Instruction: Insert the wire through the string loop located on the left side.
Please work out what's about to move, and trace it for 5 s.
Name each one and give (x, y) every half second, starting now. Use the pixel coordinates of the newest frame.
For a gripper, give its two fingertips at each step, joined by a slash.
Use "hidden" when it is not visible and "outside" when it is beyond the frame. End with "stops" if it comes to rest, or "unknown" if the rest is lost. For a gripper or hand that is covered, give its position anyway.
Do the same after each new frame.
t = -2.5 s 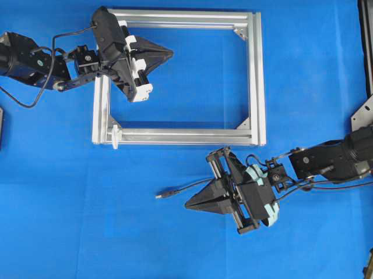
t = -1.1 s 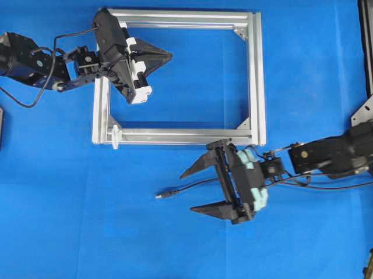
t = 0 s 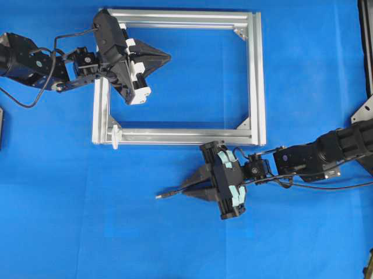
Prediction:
black wire with USB plug: (265, 184) (264, 183) (263, 180) (262, 178) (263, 178) (263, 178) (263, 178) (262, 168) (261, 150) (257, 149) (243, 155)
robot's right gripper: (184, 192)/(183, 186) (184, 189)/(184, 188) (184, 186)/(183, 185) (185, 185)/(185, 184) (186, 185)/(185, 184) (186, 185)/(186, 184) (186, 185)/(186, 184) (184, 172)/(184, 171) (185, 133)/(186, 133) (170, 133)/(170, 133) (146, 135)/(146, 134)

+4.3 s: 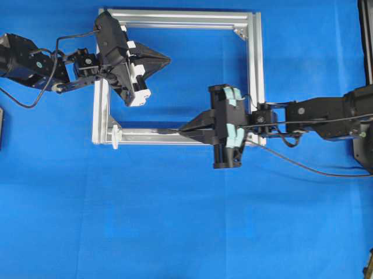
black wire with USB plug: (261, 147) (247, 153) (243, 156) (243, 157) (243, 157) (240, 159) (236, 160) (231, 161) stops
robot's left gripper: (170, 59)/(170, 61) (169, 59)/(170, 61) (170, 59)/(170, 61) (169, 59)/(170, 62) (169, 59)/(170, 62) (169, 59)/(170, 61) (169, 59)/(170, 62) (169, 59)/(170, 61) (169, 59)/(170, 61) (142, 62)/(143, 64) (101, 70)/(102, 73)
robot's right gripper: (181, 133)/(181, 132) (150, 134)/(150, 134) (145, 137)/(145, 137) (145, 138)/(145, 137) (146, 138)/(146, 137) (145, 138)/(145, 137) (130, 138)/(130, 138) (119, 139)/(119, 138) stops

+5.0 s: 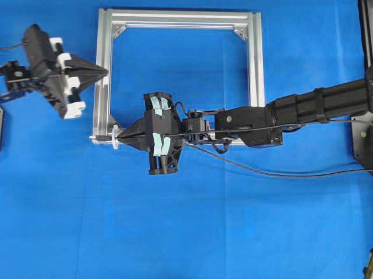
robot's left gripper: (104, 71)/(105, 73) (82, 67)/(82, 70) (89, 117)/(89, 119) (88, 130)/(88, 133) (90, 117)/(86, 153) (98, 120)/(93, 159) (111, 125)/(106, 162) (111, 124)/(107, 162) (110, 136)/(109, 141) stops
robot's right gripper: (118, 139)/(118, 139) (118, 139)/(118, 139) (118, 139)/(118, 139) (118, 139)/(118, 138) (118, 139)/(118, 139) (118, 139)/(118, 139) (118, 139)/(118, 139) (118, 139)/(118, 139) (118, 139)/(118, 138) (119, 140)/(119, 140) (120, 159)/(121, 121)

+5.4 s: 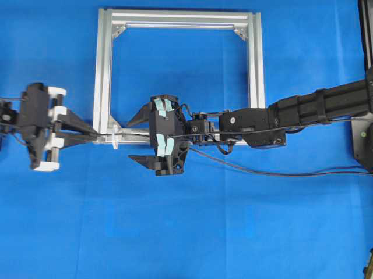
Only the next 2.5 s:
black wire with USB plug: (224, 162) (207, 164) (200, 164) (194, 164) (189, 163) (194, 161)
robot's left gripper: (95, 134)/(95, 139) (60, 132)/(59, 137) (47, 128)/(46, 134) (28, 117)/(26, 124) (22, 101)/(16, 128) (24, 92)/(14, 138)

